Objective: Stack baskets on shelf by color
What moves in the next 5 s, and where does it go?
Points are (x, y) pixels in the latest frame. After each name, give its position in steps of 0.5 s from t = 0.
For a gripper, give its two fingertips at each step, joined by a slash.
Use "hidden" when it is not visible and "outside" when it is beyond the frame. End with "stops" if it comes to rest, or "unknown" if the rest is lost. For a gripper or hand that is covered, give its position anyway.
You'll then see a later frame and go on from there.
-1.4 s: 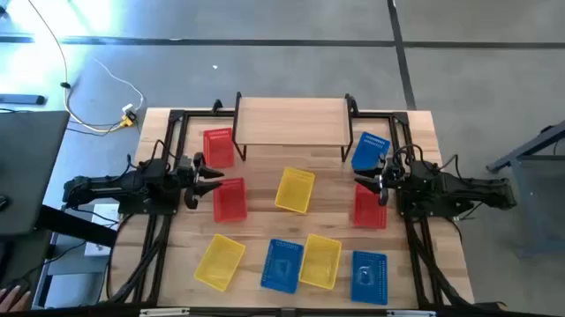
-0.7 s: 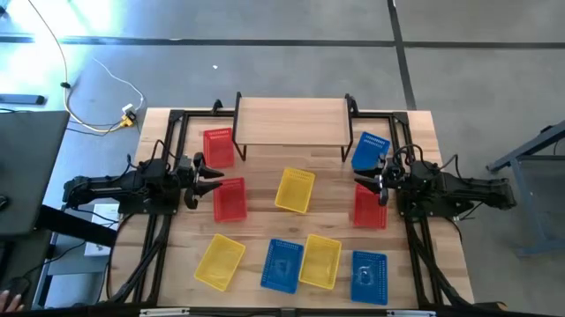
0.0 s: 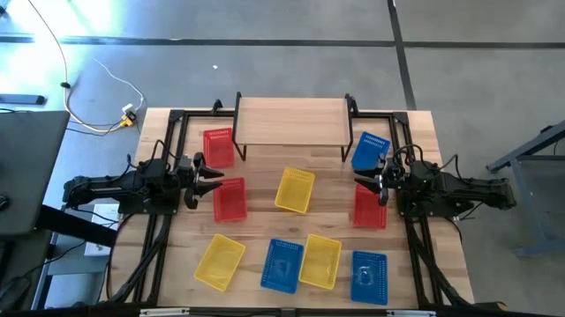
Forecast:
robot's left gripper: (225, 176)/(224, 184) (225, 176)/(224, 184) (225, 176)/(224, 184) (225, 176)/(224, 184) (225, 176)/(224, 184) (224, 168)/(224, 175) (223, 165)/(224, 172) (223, 164)/(224, 171) (219, 157)/(219, 164) (216, 150)/(217, 153) (214, 172)/(219, 175)

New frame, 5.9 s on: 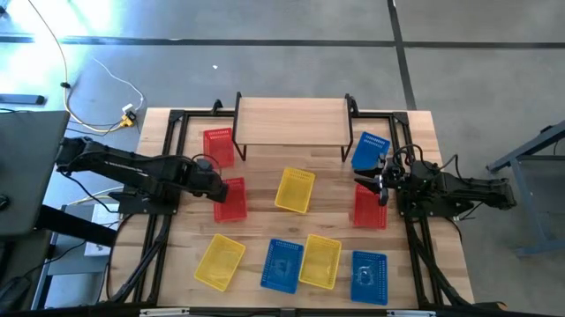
red plastic basket: (230, 200) (230, 200) (229, 201) (228, 203) (243, 171) (255, 132) (261, 85) (257, 91) (254, 101) (255, 109) (256, 111)
robot's left gripper: (209, 190)/(217, 192) (209, 193)/(217, 195) (214, 196)/(220, 198) (220, 195)/(220, 195) (237, 178)/(237, 178) (248, 109)/(248, 109) (253, 80)/(253, 80) (242, 85)/(242, 85) (238, 99)/(238, 99) (244, 105)/(244, 105) (243, 107)/(243, 107)

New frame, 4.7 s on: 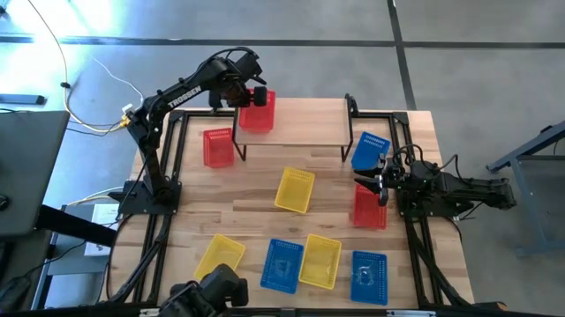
robot's left gripper: (244, 106)/(244, 106) (243, 107)/(243, 107) (241, 107)/(245, 107) (236, 98)/(241, 98) (234, 94)/(238, 96) (247, 112)/(250, 115) (246, 130)/(249, 133) (235, 140)/(238, 143) stops
robot's right gripper: (354, 179)/(354, 173) (354, 179)/(354, 173) (354, 179)/(354, 173) (354, 179)/(354, 173) (354, 179)/(354, 173) (354, 178)/(354, 173) (357, 181)/(355, 177) (360, 178)/(358, 173) (353, 191)/(356, 189) (358, 227)/(362, 226) (367, 257)/(372, 257)

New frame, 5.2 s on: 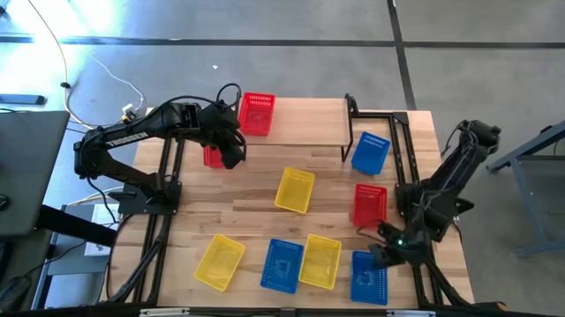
blue plastic basket: (369, 277) (369, 277) (371, 277) (372, 276) (374, 274) (363, 236) (352, 184) (350, 126) (339, 104) (333, 114) (329, 118)
robot's right gripper: (373, 270)/(379, 269) (384, 279)/(388, 277) (384, 281)/(389, 279) (386, 278)/(387, 278) (385, 271)/(385, 271) (376, 232)/(376, 232) (363, 175)/(363, 175) (365, 119)/(365, 119) (348, 102)/(348, 102) (345, 113)/(345, 113) (342, 117)/(342, 117)

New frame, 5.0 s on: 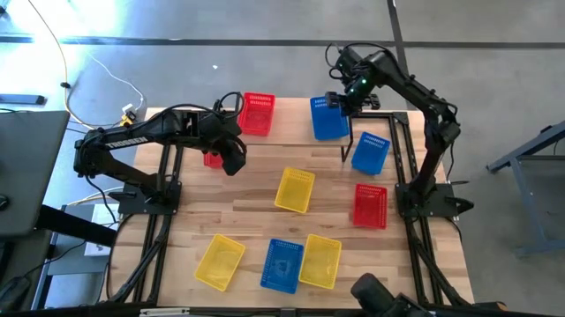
robot's left gripper: (238, 147)/(240, 151) (238, 147)/(240, 151) (238, 147)/(240, 151) (238, 147)/(240, 151) (238, 147)/(240, 151) (242, 150)/(244, 154) (254, 163)/(255, 170) (278, 182)/(278, 192) (288, 205)/(286, 213) (290, 206)/(287, 214) (288, 204)/(287, 209)
robot's right gripper: (342, 117)/(342, 117) (343, 117)/(343, 117) (344, 116)/(344, 116) (342, 115)/(346, 115) (345, 110)/(350, 110) (350, 108)/(354, 107) (350, 117)/(354, 115) (345, 126)/(349, 124) stops

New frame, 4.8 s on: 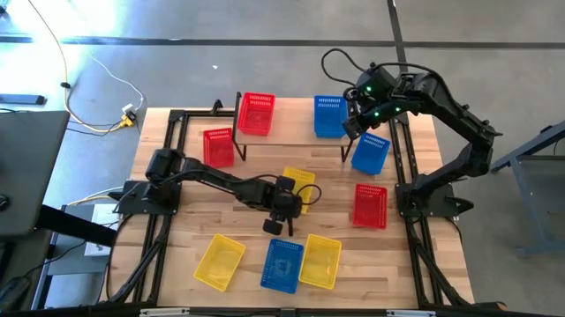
yellow plastic basket: (295, 190) (295, 185) (295, 179) (294, 164) (287, 114) (289, 113) (290, 114) (291, 117) stops
robot's left gripper: (289, 203)/(287, 210) (288, 206)/(288, 207) (288, 204)/(288, 204) (286, 185)/(286, 185) (283, 136)/(283, 136) (284, 129)/(284, 129) (289, 134)/(289, 134) (289, 134)/(289, 134) (289, 134)/(289, 136) (290, 133)/(291, 137) (291, 129)/(292, 136)
robot's right gripper: (347, 128)/(351, 126) (348, 128)/(352, 125) (349, 128)/(353, 126) (349, 128)/(353, 126) (351, 125)/(355, 122) (351, 125)/(355, 122) (351, 125)/(355, 122) (351, 125)/(355, 122) (354, 130)/(359, 127) (352, 138)/(355, 135) (350, 150)/(353, 145)

